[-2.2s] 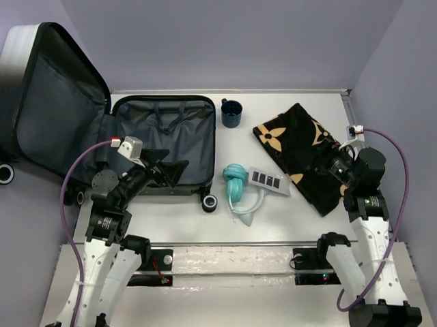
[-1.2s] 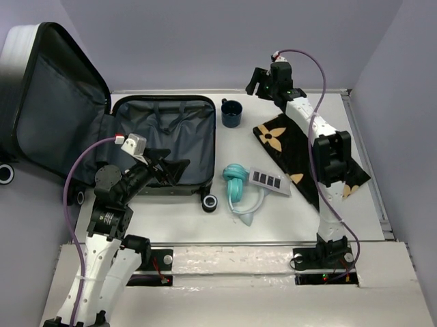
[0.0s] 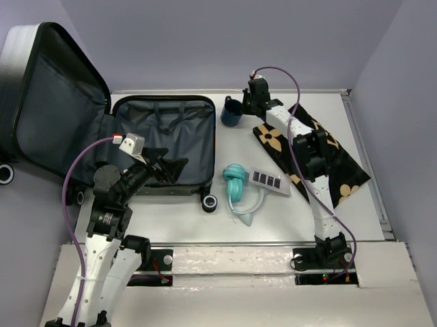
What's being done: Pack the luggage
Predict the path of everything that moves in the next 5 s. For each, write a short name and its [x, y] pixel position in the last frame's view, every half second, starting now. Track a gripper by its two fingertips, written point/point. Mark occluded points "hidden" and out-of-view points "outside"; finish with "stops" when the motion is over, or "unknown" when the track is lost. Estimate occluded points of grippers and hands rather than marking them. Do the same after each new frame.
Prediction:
dark blue mug: [231, 112] [206, 115] [162, 134] [165, 147] [163, 157] stops
robot's left gripper: [168, 148]/[187, 157] [155, 145]/[176, 151] [133, 147]/[157, 145] [131, 148]/[155, 145] [132, 148]/[156, 146] [144, 147]/[167, 149] [148, 147]/[170, 150] stops
robot's right gripper: [242, 109]/[242, 109] [217, 87]/[217, 87] [172, 131]/[172, 130] [169, 145]/[174, 140] [179, 120]/[190, 114] [262, 188]/[279, 189] [267, 190]/[283, 190] [264, 192]/[281, 186] [263, 195]/[275, 187] [254, 185]/[263, 179] [260, 175]/[260, 175]

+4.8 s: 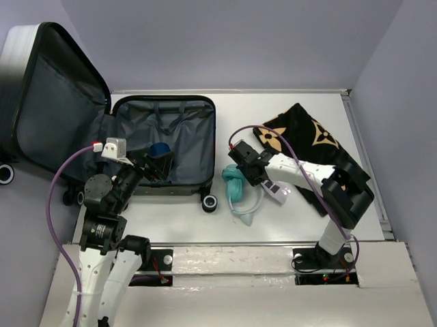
white packet with black rectangles: [270, 187] [264, 166] hidden [175, 138] stops
teal cat-ear headphones: [244, 192] [244, 192] [244, 192] [243, 192] [241, 190] [239, 183] [240, 159] [181, 126] [175, 140] stops
robot's left gripper: [151, 147]/[173, 151] [152, 147]/[173, 151] [148, 146]/[170, 149] [148, 146]/[170, 149] [148, 146]/[170, 149] [149, 147]/[171, 149] [149, 146]/[171, 149] [144, 146]/[166, 146] [149, 146]/[170, 147] [165, 145]/[183, 148] [164, 145]/[182, 148]
robot's right gripper: [258, 178]/[258, 178] [256, 149]/[256, 149] [167, 122]/[185, 110] [245, 158]/[259, 155] [255, 180]/[270, 177] [252, 177]/[254, 176] [264, 143]/[265, 143] [192, 117]/[193, 117] [244, 115]/[250, 115] [295, 130]/[298, 131] [256, 133]/[256, 133]

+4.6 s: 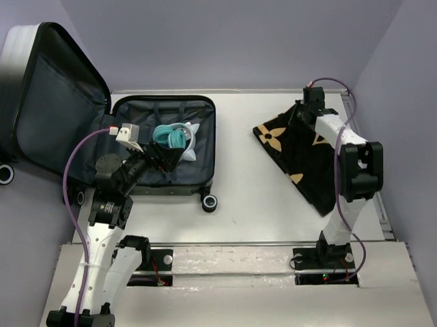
black towel with tan flowers: [311, 158] [305, 159] [299, 160] [296, 160] [292, 158] [287, 159] [285, 160] [284, 161] [264, 143] [238, 121] [181, 118]
robot's left gripper: [164, 145]/[183, 148] [164, 145]/[182, 148] [175, 148]/[192, 152] [193, 154]/[208, 162] [195, 154]/[210, 161] [237, 145]/[259, 150] [237, 140]/[257, 144] [246, 146]/[253, 147] [252, 147]/[252, 147] [253, 103]/[253, 103] [141, 91]/[141, 91]
robot's right gripper: [290, 124]/[290, 124] [248, 139]/[248, 139] [261, 148]/[277, 149] [337, 153]/[350, 168] [318, 153]/[329, 164] [319, 163]/[320, 164] [318, 163]/[318, 163] [317, 163]/[317, 163] [315, 159]/[315, 160] [295, 135]/[296, 135] [208, 111]/[209, 111]

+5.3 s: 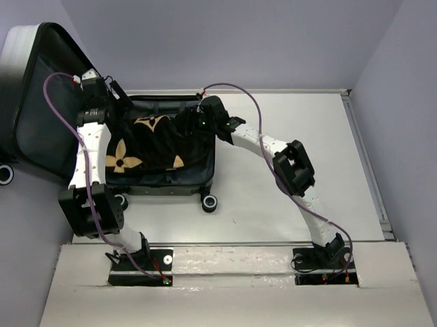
space-print hard-shell suitcase: [106, 121] [106, 121] [106, 121] [106, 121] [114, 120] [125, 119] [153, 118] [165, 116] [175, 134] [182, 138] [182, 138]
black towel with tan flowers: [158, 144] [160, 144] [160, 144] [160, 144] [167, 142] [175, 138] [182, 136] [187, 134] hidden hidden hidden
robot's left gripper: [111, 117]/[130, 104] [98, 120]/[120, 106] [67, 177]/[84, 153] [44, 186]/[58, 162] [46, 168]/[47, 167] [83, 158]/[85, 157] [138, 155]/[142, 155] [185, 159]/[209, 162] [226, 123]/[251, 128] [110, 110]/[124, 97] [116, 136]/[117, 134]
robot's right gripper: [178, 132]/[188, 132] [180, 119]/[199, 114] [210, 123]/[219, 119] [200, 140]/[211, 132] [206, 144]/[216, 140] [219, 137]/[219, 137] [223, 133]/[223, 133] [228, 132]/[229, 132] [233, 136]/[233, 136] [243, 141]/[253, 141] [252, 144]/[252, 144]

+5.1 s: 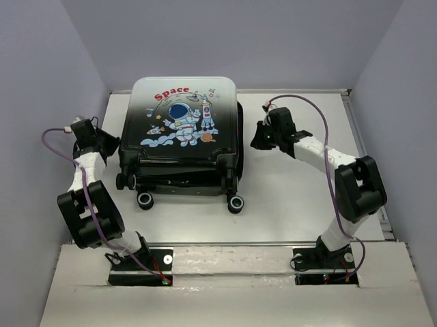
space-print hard-shell suitcase: [182, 138] [197, 138] [200, 138] [200, 138] [199, 138] [200, 139] [205, 141] [220, 136] [223, 136] stops
robot's left gripper: [120, 140]/[120, 140] [142, 158]/[142, 158] [161, 177]/[165, 174] [145, 89]/[156, 83] [119, 83]/[128, 76] [148, 121]/[156, 115] [138, 148]/[146, 142] [169, 176]/[177, 171] [181, 174]/[181, 174] [217, 202]/[217, 202] [226, 196]/[227, 196]
robot's right gripper: [250, 145]/[250, 145] [243, 133]/[243, 133] [240, 94]/[254, 94] [247, 141]/[247, 141] [246, 173]/[246, 173] [247, 167]/[247, 167] [252, 139]/[252, 139] [232, 82]/[244, 83] [256, 161]/[256, 161] [258, 193]/[263, 190] [250, 194]/[256, 190]

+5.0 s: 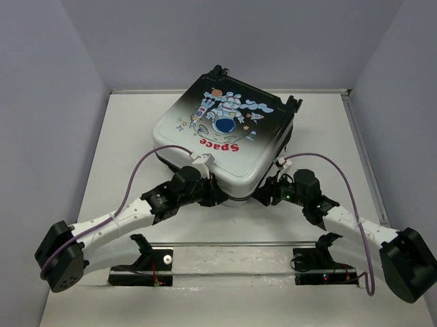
space-print hard-shell suitcase: [225, 134] [225, 133] [225, 131] [230, 127] [231, 125] [231, 125] [232, 127] [230, 133] [229, 137] stops
robot's left gripper: [226, 196]/[227, 196] [227, 195]/[228, 195] [230, 193]/[230, 193] [235, 187]/[236, 187] [215, 167]/[231, 167] [151, 106]/[169, 96] [172, 118]/[188, 112] [160, 136]/[179, 133] [157, 138]/[177, 135] [150, 130]/[170, 124] [155, 137]/[157, 135]
robot's right gripper: [250, 194]/[255, 190] [251, 189]/[255, 186] [254, 189]/[254, 189] [243, 204]/[243, 204] [221, 190]/[221, 190] [225, 191]/[225, 191] [200, 181]/[200, 181] [168, 177]/[168, 177] [173, 201]/[186, 187] [290, 122]/[290, 122] [289, 148]/[289, 148]

